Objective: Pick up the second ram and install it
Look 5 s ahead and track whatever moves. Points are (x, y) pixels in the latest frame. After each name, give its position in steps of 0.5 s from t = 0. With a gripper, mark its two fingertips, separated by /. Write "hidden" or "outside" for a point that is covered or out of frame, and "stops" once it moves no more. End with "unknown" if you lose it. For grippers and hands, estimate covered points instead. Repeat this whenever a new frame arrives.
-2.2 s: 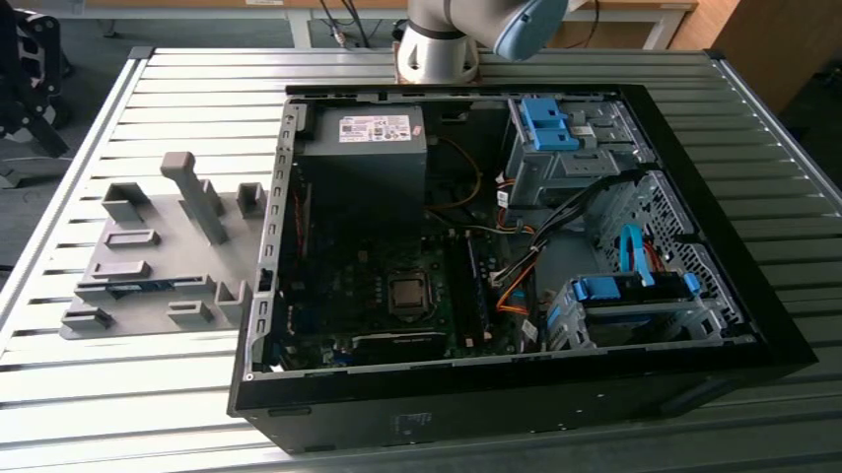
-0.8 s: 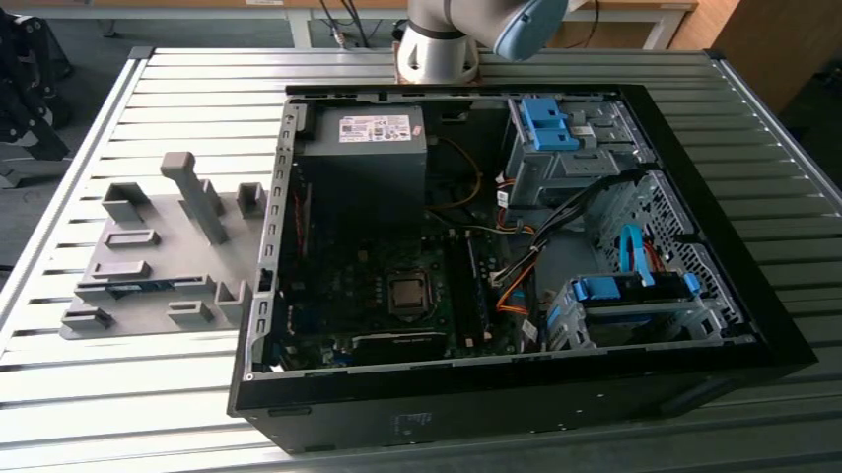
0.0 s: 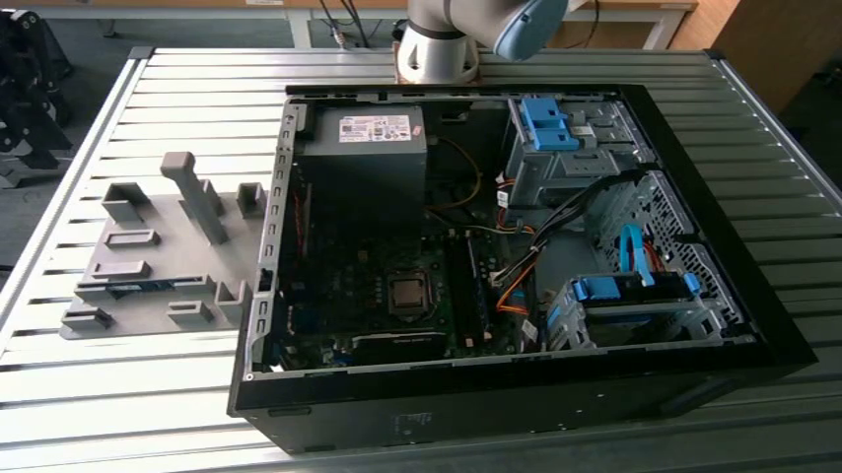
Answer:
gripper: (58, 148)/(50, 161) (54, 147)/(37, 174) (50, 154)/(33, 182) (53, 160)/(39, 187) (54, 160)/(39, 188) (55, 161)/(41, 189) (58, 164)/(44, 191) (59, 166)/(45, 193) (60, 166)/(45, 193) (60, 167)/(46, 194) (65, 174)/(50, 201)

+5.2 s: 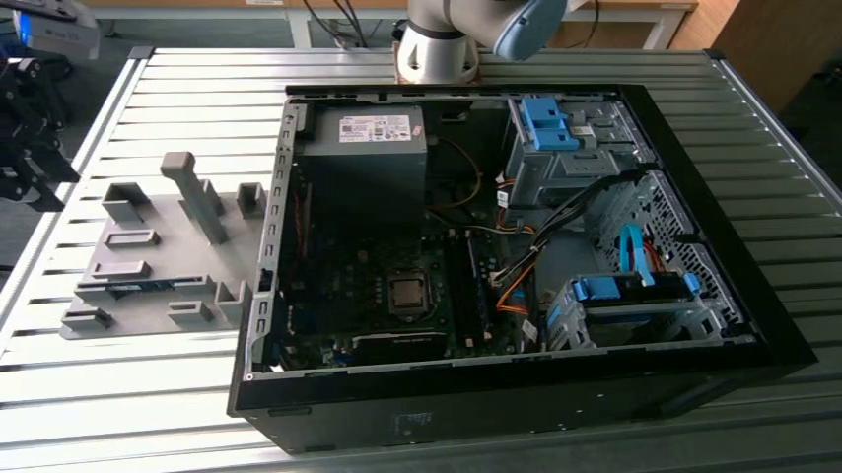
gripper: (66, 178)/(52, 205) (70, 188)/(56, 216) (73, 198)/(60, 225) (74, 198)/(60, 226) (74, 199)/(61, 226) (77, 201)/(63, 228) (77, 201)/(64, 229) (78, 202)/(64, 229) (78, 202)/(64, 229) (78, 204)/(65, 231) (83, 209)/(70, 236)

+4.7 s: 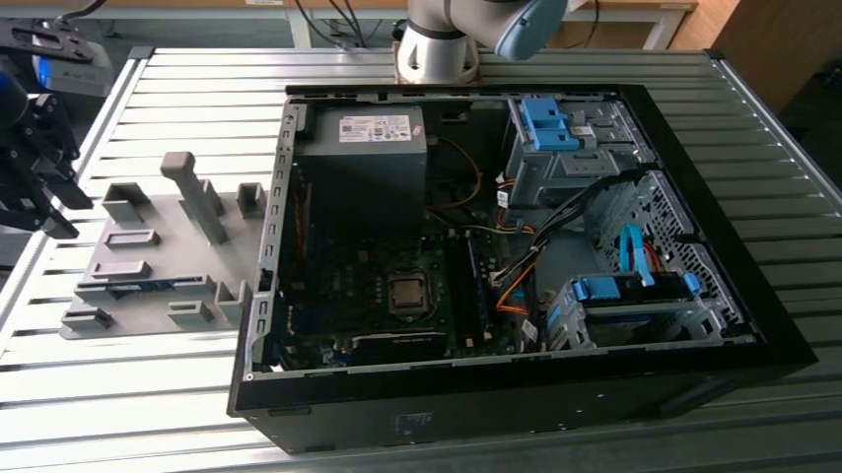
gripper: (80, 206)/(67, 233) (85, 212)/(72, 239) (91, 217)/(77, 244) (93, 220)/(79, 247) (95, 222)/(82, 249) (98, 226)/(85, 252) (99, 226)/(86, 253) stops

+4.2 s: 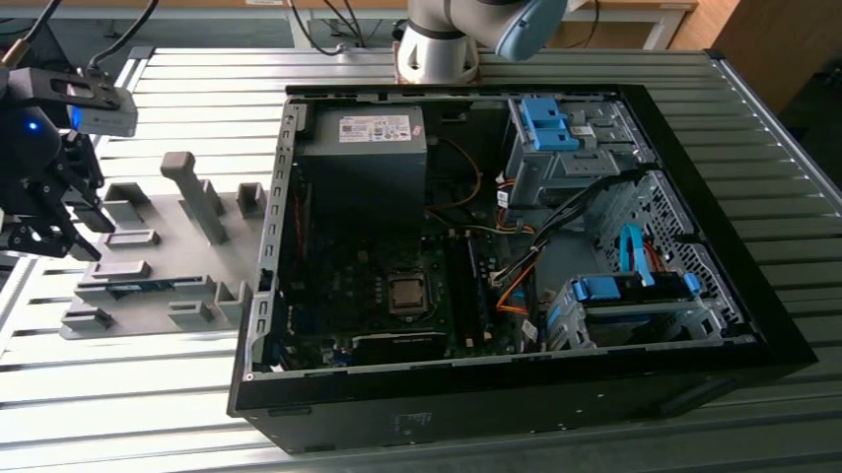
gripper: (101, 229)/(88, 255) (101, 229)/(88, 255) (105, 233)/(92, 259) (109, 239)/(97, 264) (111, 241)/(99, 267) (112, 241)/(100, 267) (112, 242)/(100, 268) (114, 245)/(102, 270) (117, 248)/(105, 273) stops

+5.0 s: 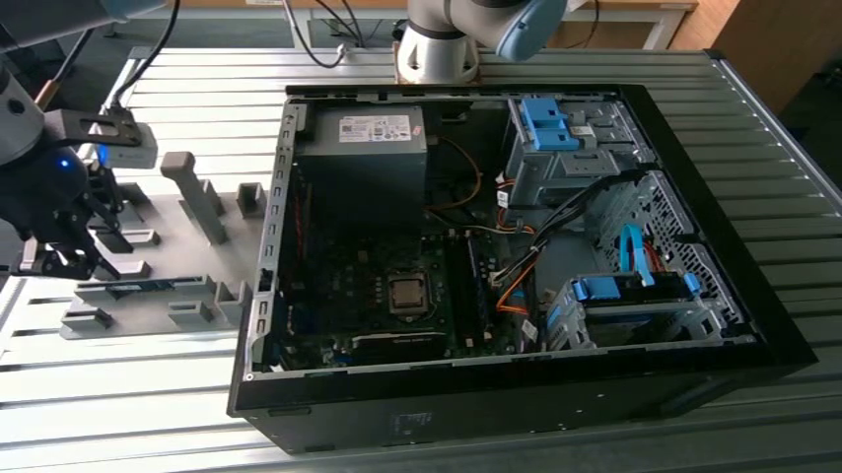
gripper: (119, 249)/(107, 275) (120, 251)/(109, 276) (123, 255)/(112, 280) (126, 259)/(115, 284) (128, 263)/(118, 288) (131, 267)/(122, 292) (133, 270)/(124, 294) (134, 275)/(127, 293) (133, 276)/(128, 292) stops

